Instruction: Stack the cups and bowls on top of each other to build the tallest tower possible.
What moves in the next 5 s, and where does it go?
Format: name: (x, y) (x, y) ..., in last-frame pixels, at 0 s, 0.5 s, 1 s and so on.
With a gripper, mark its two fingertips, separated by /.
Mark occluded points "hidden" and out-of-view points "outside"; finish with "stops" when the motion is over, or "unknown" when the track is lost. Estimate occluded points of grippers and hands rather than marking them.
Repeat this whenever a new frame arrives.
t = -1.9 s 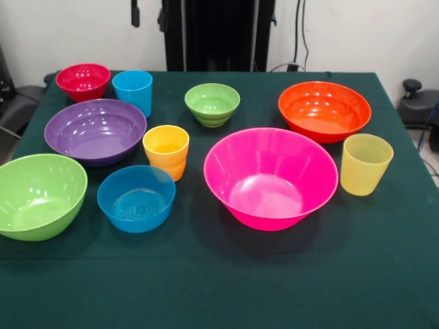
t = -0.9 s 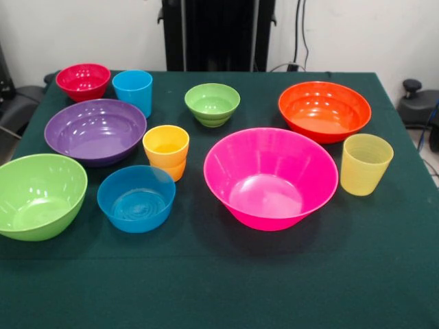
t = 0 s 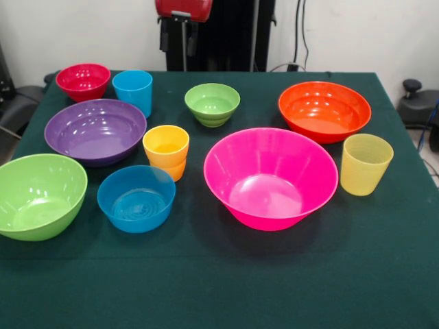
gripper: (192, 55)/(172, 52) (192, 57)/(172, 54) (191, 63)/(171, 60) (190, 65)/(170, 62) (188, 71)/(167, 68) (189, 72)/(168, 67) (187, 75)/(165, 70) (188, 88)/(166, 83) (200, 101)/(178, 97) (207, 110)/(184, 106) (203, 110)/(180, 106)

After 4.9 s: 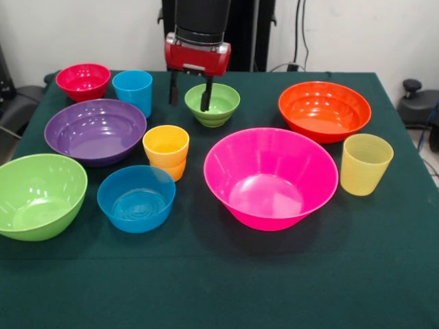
small green bowl: (212, 105) (212, 105) (212, 105) (212, 105) (212, 105) (212, 105) (215, 106) (219, 107) stops
gripper: (204, 111)/(182, 106) (195, 102)/(173, 97) (178, 108)/(157, 104) (177, 113)/(158, 109) (177, 104)/(158, 100) (178, 101)/(160, 97) (184, 102)/(165, 97) (191, 102)/(171, 98) (187, 103)/(167, 98) (166, 108)/(146, 102) (157, 115)/(136, 109)

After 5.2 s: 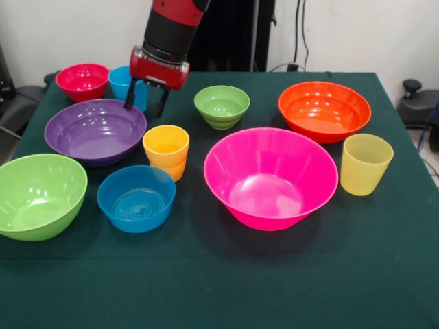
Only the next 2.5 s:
purple bowl: (95, 132) (100, 129) (109, 131) (97, 130) (88, 119) (88, 106)
gripper: (158, 118)/(137, 112) (160, 128)/(140, 123) (148, 128)/(139, 125) (138, 126)/(137, 125) (134, 119)/(134, 119) (136, 110)/(136, 110)

